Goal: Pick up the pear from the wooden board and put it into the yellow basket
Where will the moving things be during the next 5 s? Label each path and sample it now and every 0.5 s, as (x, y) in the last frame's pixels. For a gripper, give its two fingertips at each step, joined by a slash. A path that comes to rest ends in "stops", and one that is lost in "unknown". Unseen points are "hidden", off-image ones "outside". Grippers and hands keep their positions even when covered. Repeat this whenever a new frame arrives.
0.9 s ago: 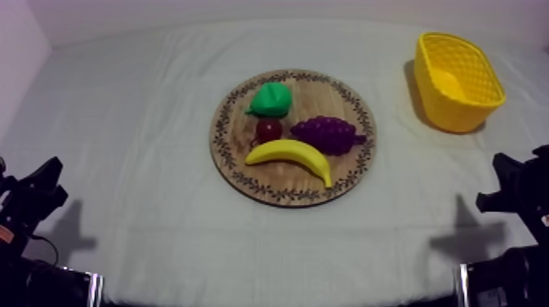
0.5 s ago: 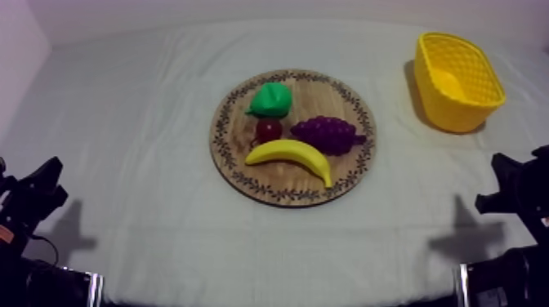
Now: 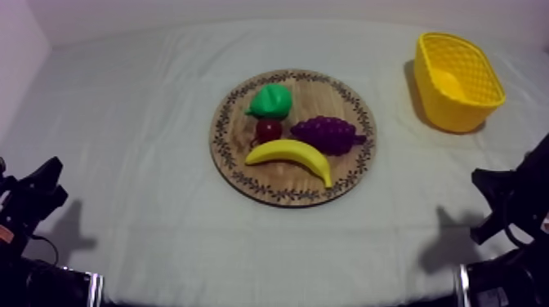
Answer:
green toy pear: (271, 100) (271, 100) (271, 100) (271, 100) (271, 100) (271, 100) (271, 100) (271, 101) (274, 92) (278, 66) (310, 31)
robot's right gripper: (482, 170)/(483, 169) (457, 146)/(457, 145) (392, 64)/(392, 63) (308, 29)/(309, 27) (281, 51)/(298, 8) (272, 82)/(290, 33) (261, 106)/(278, 62) (262, 122)/(277, 81) (264, 115)/(276, 82) (268, 91)/(283, 54) (287, 51)/(317, 15)

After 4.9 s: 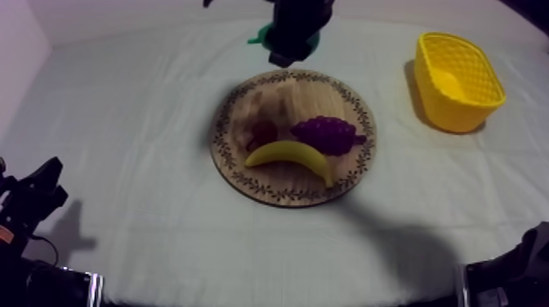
green toy pear: (290, 37) (367, 16) (438, 11) (473, 53) (457, 89) (457, 87) (460, 92) stops
robot's right gripper: (278, 60)/(302, 20) (337, 19)/outside (425, 9)/(459, 2) (462, 51)/(493, 49) (445, 71)/(484, 66) (454, 51)/(490, 49) (484, 22)/(499, 23) (521, 61)/(522, 61) (510, 143)/(510, 143) (505, 159)/(506, 159) (505, 157)/(505, 157)

